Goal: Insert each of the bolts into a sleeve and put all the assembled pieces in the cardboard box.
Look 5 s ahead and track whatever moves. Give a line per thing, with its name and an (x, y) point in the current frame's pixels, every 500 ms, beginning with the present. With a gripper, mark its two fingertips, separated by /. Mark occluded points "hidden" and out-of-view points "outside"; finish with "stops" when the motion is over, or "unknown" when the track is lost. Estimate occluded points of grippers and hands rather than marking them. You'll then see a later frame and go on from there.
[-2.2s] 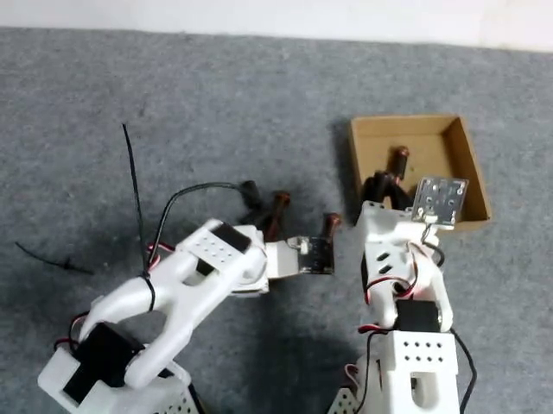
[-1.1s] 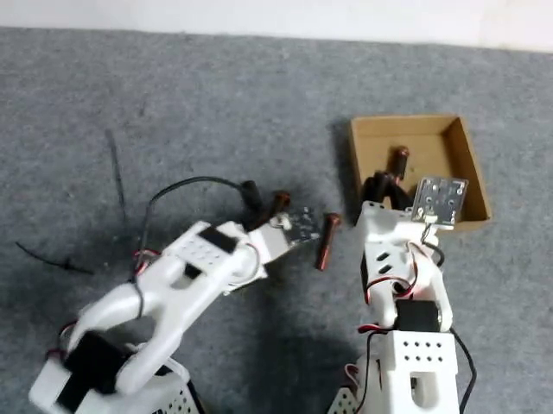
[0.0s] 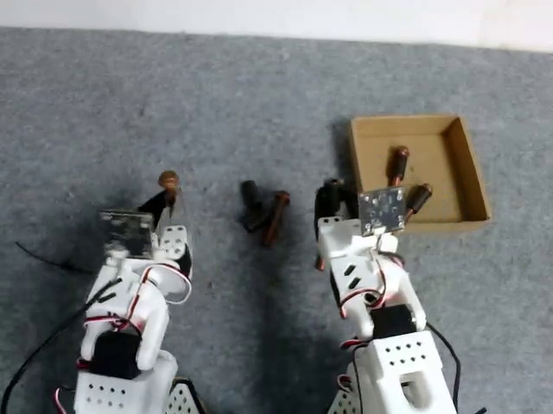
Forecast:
copper bolt: (170, 197) (192, 185) (247, 196) (256, 187) (254, 184) (251, 183) (248, 185) (252, 190) (260, 198) (263, 207) (267, 215)
black sleeve: (333, 194) (318, 199) (301, 210) (286, 210) (280, 215) (280, 216) (277, 219) (273, 228) stops
left gripper: (165, 191)/(179, 191) (188, 179)/(203, 176) (241, 191)/(260, 190) (243, 184)/(262, 181) (240, 181)/(259, 178) (236, 180)/(256, 177) (232, 181)/(252, 178) (237, 185)/(256, 182) (245, 192)/(264, 191) (250, 200)/(267, 199) (253, 207)/(272, 206)
right gripper: (322, 190)/(342, 187) (308, 195)/(327, 191) (291, 205)/(309, 199) (273, 210)/(293, 198) (268, 217)/(288, 203) (267, 217)/(288, 204) (265, 221)/(286, 207) (261, 232)/(280, 216) stops

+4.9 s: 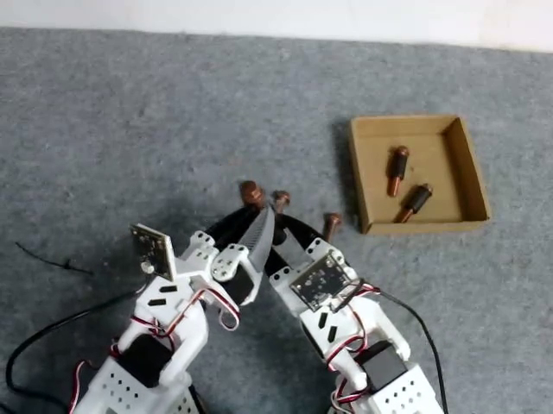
copper bolt: (266, 215) (269, 218) (276, 222) (281, 222) (301, 218) (327, 205) (362, 176) (388, 173) hidden hidden (383, 183)
black sleeve: (274, 229) (275, 229) (279, 229) (284, 226) (300, 218) (326, 205) (360, 175) hidden hidden hidden (385, 176)
left gripper: (253, 206)/(270, 205) (253, 209)/(284, 209) (229, 197)/(279, 198) (220, 191)/(258, 191) (207, 184)/(212, 185) (190, 179)/(195, 180) (190, 179)/(195, 180) (190, 179)/(195, 180) (188, 179)/(193, 180) (153, 176)/(158, 177) (135, 174)/(140, 175)
right gripper: (263, 233)/(281, 216) (264, 233)/(283, 216) (267, 231)/(285, 215) (271, 227)/(289, 213) (288, 215)/(307, 205) (314, 200)/(334, 193) (351, 172)/(371, 170) (378, 172)/(396, 174) (368, 176)/(388, 178) (295, 192)/(314, 187) (252, 199)/(272, 191)

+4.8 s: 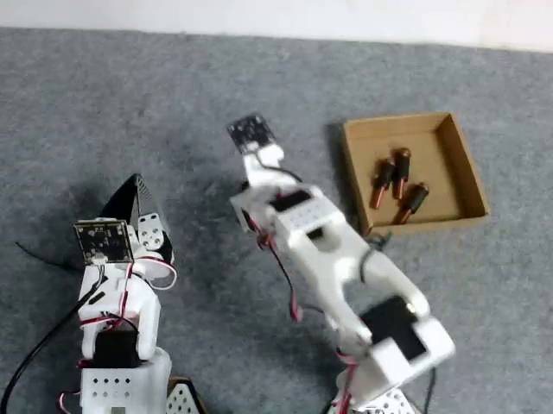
black sleeve: (251, 194) hidden hidden hidden hidden hidden (354, 232) (365, 228) (371, 225) stops
left gripper: (135, 174)/(140, 175) (135, 174)/(140, 175) (135, 174)/(140, 175) (135, 174)/(140, 175) (145, 176)/(151, 177) (193, 188)/(198, 188) (221, 201)/(226, 203) (260, 212)/(269, 219) (268, 214)/(285, 227) (268, 206)/(289, 218) (269, 206)/(288, 216)
right gripper: (256, 200)/(275, 192) (248, 198)/(269, 190) (241, 196)/(264, 187) (255, 191)/(271, 185) (303, 173)/(320, 169) (334, 214)/(352, 212) (344, 224)/(364, 223) (355, 219)/(376, 217) (361, 216)/(382, 214) stops

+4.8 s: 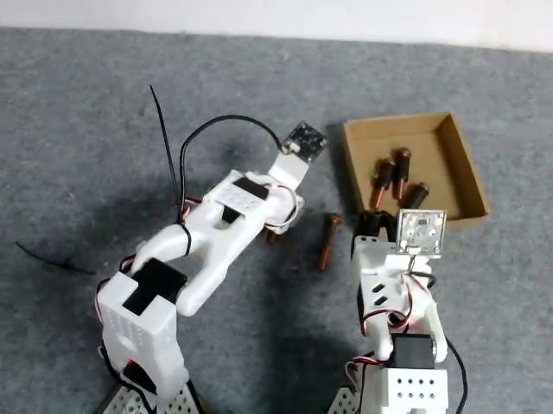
copper bolt: (281, 219) (281, 219) hidden hidden (262, 189) (260, 192) (258, 195) (291, 211) (264, 193) (245, 179) (254, 183)
black sleeve: (371, 225) (371, 225) (371, 225) (368, 224) (352, 220) (341, 217) (332, 215) (321, 195) (293, 204) (277, 205) (272, 210)
black sleeve: hidden (261, 225) hidden hidden hidden hidden (244, 218) (244, 218) (244, 218) hidden hidden
left gripper: (267, 206)/(289, 217) (272, 207)/(288, 215) (273, 203)/(286, 210) (269, 196)/(281, 203) (258, 186)/(271, 191) (254, 185)/(268, 192) (251, 187)/(266, 195) (282, 206)/(302, 212) (254, 185)/(276, 188) (231, 174)/(253, 172) (241, 180)/(264, 179)
right gripper: (361, 216)/(382, 214) (361, 216)/(382, 214) (361, 216)/(382, 214) (358, 216)/(379, 214) (343, 211)/(363, 208) (332, 208)/(352, 205) (322, 205)/(343, 202) (310, 188)/(334, 181) (282, 199)/(301, 187) (265, 203)/(284, 188) (261, 208)/(280, 193)

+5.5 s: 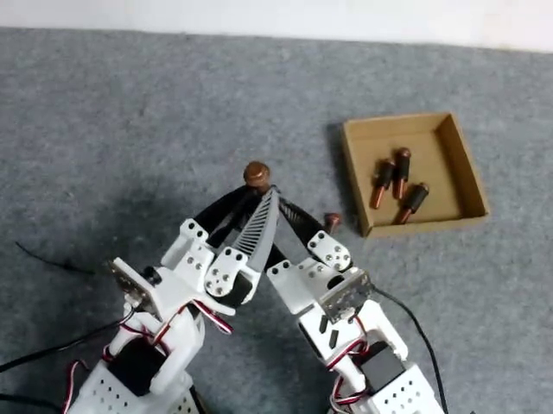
copper bolt: (262, 188) (254, 181) (259, 187) (260, 189) (263, 196) (276, 207) (304, 204) (346, 192) (363, 181) (383, 168) (393, 171)
black sleeve: (267, 214) (266, 215) (269, 214) (268, 215) (270, 214) (276, 210) (302, 201) (346, 190) (362, 179) (383, 165) (393, 167)
left gripper: (251, 186)/(274, 187) (239, 180)/(262, 179) (249, 185)/(269, 187) (250, 187)/(270, 189) (253, 193)/(272, 195) (241, 183)/(286, 200) (212, 175)/(246, 183) (176, 183)/(181, 185) (160, 222)/(165, 223) (158, 246)/(163, 247) (159, 247)/(164, 248)
right gripper: (257, 214)/(276, 198) (255, 213)/(273, 197) (257, 214)/(278, 198) (257, 215)/(278, 200) (259, 214)/(282, 199) (265, 207)/(286, 193) (290, 196)/(314, 184) (332, 183)/(356, 176) (351, 172)/(373, 169) (373, 159)/(393, 159) (383, 164)/(402, 168)

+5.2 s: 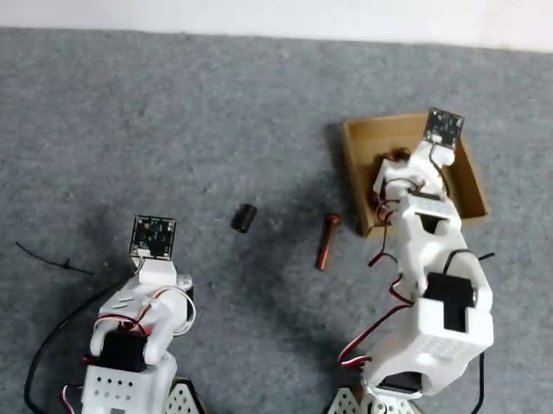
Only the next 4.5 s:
copper bolt: (378, 179) (370, 174) (363, 171) stops
black sleeve: (378, 172) (369, 167) (361, 164) stops
copper bolt: (397, 172) (397, 181) (397, 188) hidden hidden (396, 190) stops
black sleeve: (397, 167) (398, 176) (399, 183) hidden hidden (399, 184) stops
bolt with black sleeve: (401, 173) hidden hidden hidden hidden hidden (419, 173) stops
right gripper: (387, 166)/(406, 171) (385, 173)/(410, 180) (381, 179)/(411, 187) (375, 177)/(403, 185) (368, 175)/(395, 182) (367, 175)/(396, 187) (369, 182)/(400, 194) (370, 190)/(405, 199) stops

